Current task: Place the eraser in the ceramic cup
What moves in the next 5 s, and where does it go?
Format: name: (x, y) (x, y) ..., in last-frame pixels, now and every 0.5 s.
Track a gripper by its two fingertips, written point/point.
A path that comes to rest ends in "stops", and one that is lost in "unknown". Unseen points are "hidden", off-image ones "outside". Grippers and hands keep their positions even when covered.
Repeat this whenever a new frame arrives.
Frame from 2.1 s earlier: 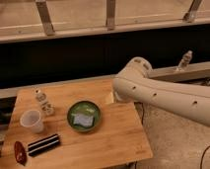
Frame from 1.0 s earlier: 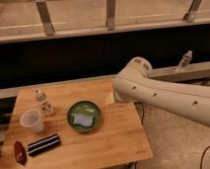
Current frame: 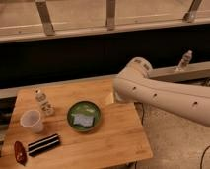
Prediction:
robot's right gripper: (107, 104)/(132, 99) (97, 107)/(118, 93) (72, 116)/(87, 96) (71, 116)/(86, 96) (65, 118)/(79, 97) (42, 126)/(52, 103) (38, 136)/(47, 112) (45, 142)/(53, 118) (39, 147)/(46, 123) (32, 157)/(39, 134) (31, 160)/(37, 136)

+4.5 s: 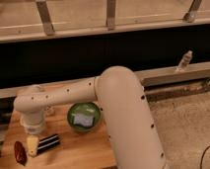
black eraser with white stripes: (44, 145) (44, 145) (44, 145) (44, 145) (44, 145) (44, 145) (44, 145) (44, 147) (45, 146) (50, 137) (57, 127)
robot's right gripper: (32, 157)/(39, 134) (31, 160)/(37, 136) (30, 161)/(35, 138) (36, 163)/(41, 139) (37, 164)/(41, 139) (33, 163)/(36, 139) (34, 160)/(35, 144) (34, 153)/(34, 150) (35, 151)/(35, 149) (37, 142)/(37, 140) (49, 126)/(49, 125)

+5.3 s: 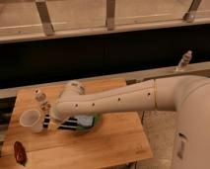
black eraser with white stripes: (60, 123) (53, 114) (44, 103) (42, 101) (40, 100) (29, 99) (18, 105) (13, 111) (12, 113) stops
robot's right gripper: (50, 123)/(50, 121) (42, 115)/(42, 113) (31, 104)/(31, 102) (30, 103)/(30, 101) (30, 102)/(30, 101) (15, 100)/(15, 98) (4, 105)/(4, 103) outside outside outside outside/(1, 100)

